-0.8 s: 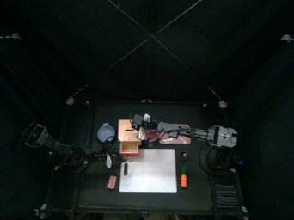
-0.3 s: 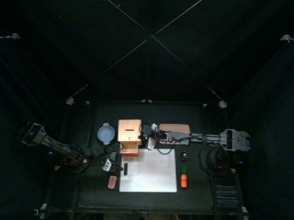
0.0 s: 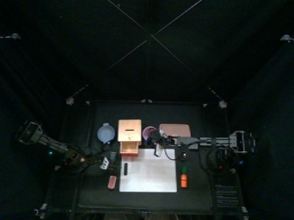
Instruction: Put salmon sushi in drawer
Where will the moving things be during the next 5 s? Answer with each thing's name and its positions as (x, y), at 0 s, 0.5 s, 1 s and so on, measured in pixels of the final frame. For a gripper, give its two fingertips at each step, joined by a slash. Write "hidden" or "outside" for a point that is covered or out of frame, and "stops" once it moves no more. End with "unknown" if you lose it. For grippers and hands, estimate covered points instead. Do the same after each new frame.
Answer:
robot's left gripper: (118, 164)/(121, 167) (123, 160)/(123, 165) (120, 159)/(122, 162) (123, 158)/(124, 162) (129, 154)/(128, 160) (131, 150)/(131, 156) (127, 149)/(130, 153) (118, 152)/(124, 157) (108, 163)/(116, 167) (107, 176)/(116, 180) (108, 178)/(117, 183)

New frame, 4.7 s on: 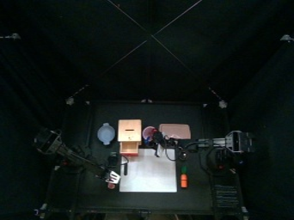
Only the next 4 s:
salmon sushi: (112, 182) (112, 182) (113, 181) (117, 171) (123, 153) (127, 145) (127, 147) (129, 148) (130, 150)
robot's left gripper: (109, 178)/(118, 183) (108, 178)/(117, 182) (110, 178)/(117, 182) (118, 171)/(124, 175) (123, 146)/(129, 151) (128, 140)/(132, 147) (127, 142)/(131, 150) (128, 141)/(132, 149) (128, 138)/(133, 147)

